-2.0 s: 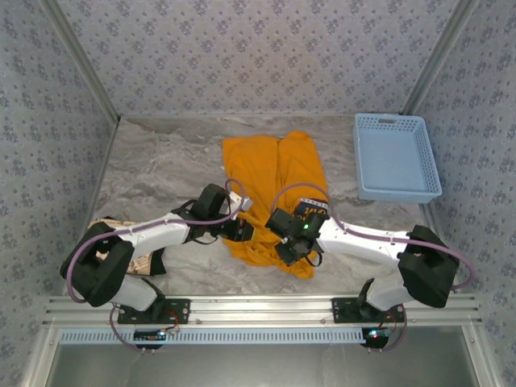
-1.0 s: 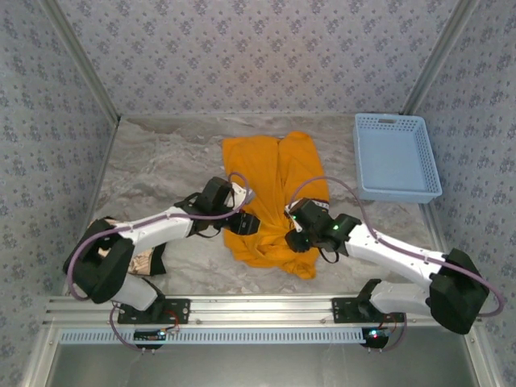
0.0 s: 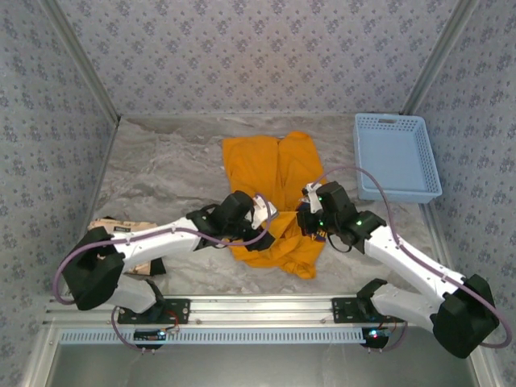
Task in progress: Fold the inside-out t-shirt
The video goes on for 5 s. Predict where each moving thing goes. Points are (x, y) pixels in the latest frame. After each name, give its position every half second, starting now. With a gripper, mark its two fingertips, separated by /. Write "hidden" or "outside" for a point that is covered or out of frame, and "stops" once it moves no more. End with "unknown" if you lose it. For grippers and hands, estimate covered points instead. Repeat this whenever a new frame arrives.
orange t-shirt: (275, 202) (275, 202) (275, 202) (275, 202) (275, 203) (276, 205) (277, 213) stops
robot's left gripper: (266, 229)/(273, 239) (278, 230)/(278, 231) (266, 223)/(266, 223) (265, 223)/(266, 223) (266, 219)/(269, 223) (263, 219)/(268, 223) (262, 219)/(267, 223) (262, 231)/(266, 240) (257, 236)/(262, 249) (259, 235)/(263, 245) (266, 233)/(267, 237)
robot's right gripper: (297, 217)/(298, 217) (290, 225)/(291, 225) (290, 213)/(295, 211) (280, 221)/(287, 217) (285, 240)/(288, 238) (275, 249)/(275, 249) (275, 267)/(275, 266) stops

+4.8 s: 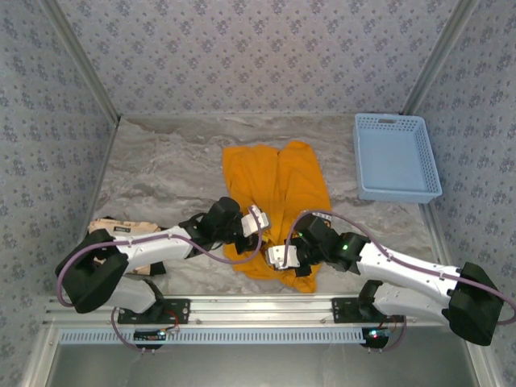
robot's left gripper: (264, 231)/(267, 239) (267, 230)/(270, 243) (271, 225)/(271, 226) (268, 213)/(269, 213) (264, 218)/(264, 219) (264, 219)/(265, 219) (266, 217)/(266, 217) (258, 204)/(259, 204) (254, 197)/(255, 197) (256, 199)/(257, 199) (262, 201)/(262, 201)
robot's right gripper: (276, 264)/(276, 264) (276, 264)/(276, 264) (277, 265)/(276, 261) (276, 258)/(274, 250) (262, 265)/(256, 253) (273, 255)/(272, 254) (267, 234)/(266, 233) (264, 249)/(263, 247) (262, 253)/(258, 239) (256, 236)/(261, 221) (255, 244)/(257, 228)

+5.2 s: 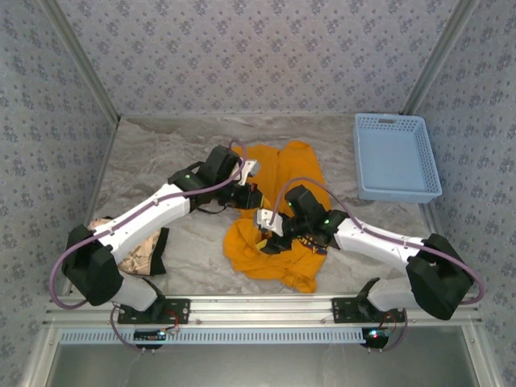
robot's left gripper: (262, 202)/(262, 202) (258, 204)/(259, 204) (251, 204)/(251, 204) (252, 213)/(253, 213) (241, 200)/(241, 200) (240, 201)/(240, 201) (224, 197)/(225, 197) (209, 209)/(219, 210) (260, 217)/(266, 231) (270, 251)/(269, 265) (255, 228)/(261, 242)
robot's right gripper: (256, 247)/(257, 233) (257, 251)/(256, 241) (253, 242)/(253, 242) (253, 246)/(253, 245) (235, 286)/(231, 281) (248, 253)/(244, 242) (266, 211)/(275, 192) (290, 206)/(310, 202) (310, 262)/(325, 262) (308, 272)/(314, 272) (305, 256)/(316, 256)

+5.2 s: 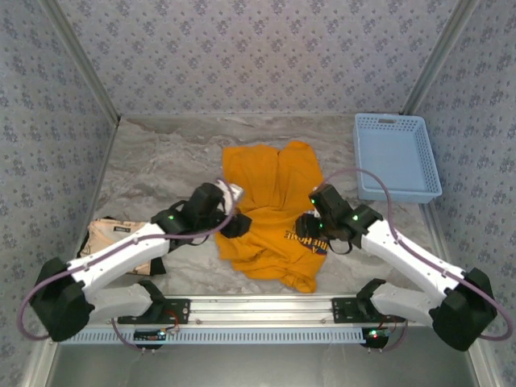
orange t-shirt: (274, 215) (274, 215) (274, 215) (274, 215) (274, 215) (265, 214) (259, 214) (260, 214) (260, 214) (260, 214) (241, 179)
robot's left gripper: (234, 212)/(249, 220) (200, 228)/(215, 220) (222, 224)/(228, 221) (222, 210)/(222, 210) (219, 210)/(219, 210) (205, 195)/(205, 195) (219, 217)/(219, 217) (217, 217)/(218, 217) (216, 217)/(217, 218) (214, 218)/(214, 218) (179, 153)/(179, 153)
robot's right gripper: (299, 229)/(314, 229) (284, 207)/(298, 206) (279, 173)/(294, 174) (268, 154)/(279, 154) (274, 155)/(275, 155) (279, 130)/(289, 131) (267, 149)/(277, 150) (272, 147)/(273, 147) (268, 148)/(277, 149) (272, 150)/(273, 150) (305, 103)/(305, 103)

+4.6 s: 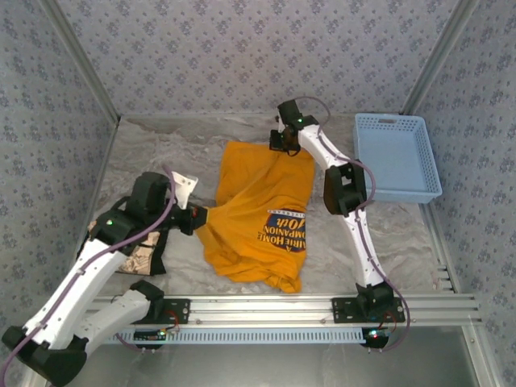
orange t-shirt: (260, 214) (236, 170) (270, 186) (268, 199) (268, 199) (268, 199) (268, 199) (268, 199) (268, 199) (266, 196) (269, 203)
robot's left gripper: (208, 213)/(209, 213) (176, 128)/(177, 129) (216, 204)/(217, 205) (219, 253)/(219, 253) (215, 248)/(215, 248) (213, 248)/(213, 248) (213, 248)/(213, 249) (212, 249)/(212, 249) (211, 250)/(211, 250) (207, 237)/(207, 237) (192, 166)/(192, 167)
robot's right gripper: (275, 147)/(276, 147) (316, 90)/(317, 90) (331, 185)/(342, 188) (341, 218)/(356, 225) (339, 218)/(347, 223) (346, 217)/(349, 219) (347, 223)/(347, 223) (346, 217)/(355, 222) (346, 224)/(346, 224) (356, 202)/(356, 202) (367, 159)/(368, 159)

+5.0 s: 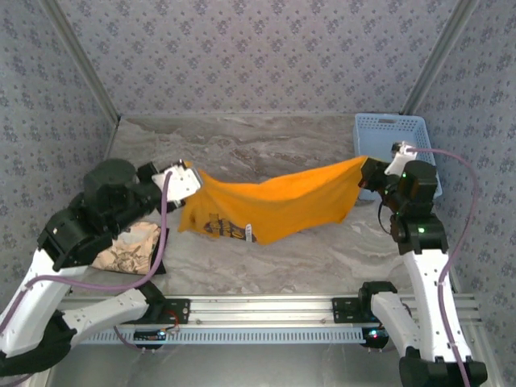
orange t-shirt: (269, 203) (272, 191) (275, 169) (278, 107) (279, 107) (277, 181) (264, 118) (264, 146) (265, 173) (265, 179) (265, 179)
robot's left gripper: (192, 168)/(192, 168) (173, 109)/(173, 110) (189, 58)/(190, 58) (184, 35)/(185, 36) (150, 53)/(151, 53) (176, 47)/(176, 48) (166, 25)/(166, 26) (160, 41)/(160, 41) (241, 228)/(241, 239) (208, 190)/(226, 201) (191, 183)/(198, 180)
robot's right gripper: (367, 160)/(367, 160) (425, 134)/(425, 134) (379, 92)/(380, 92) (393, 52)/(394, 52) (437, 69)/(438, 70) (399, 64)/(400, 64) (373, 33)/(373, 33) (372, 66)/(372, 66) (363, 197)/(365, 198) (335, 210)/(346, 213) (221, 228)/(232, 218)

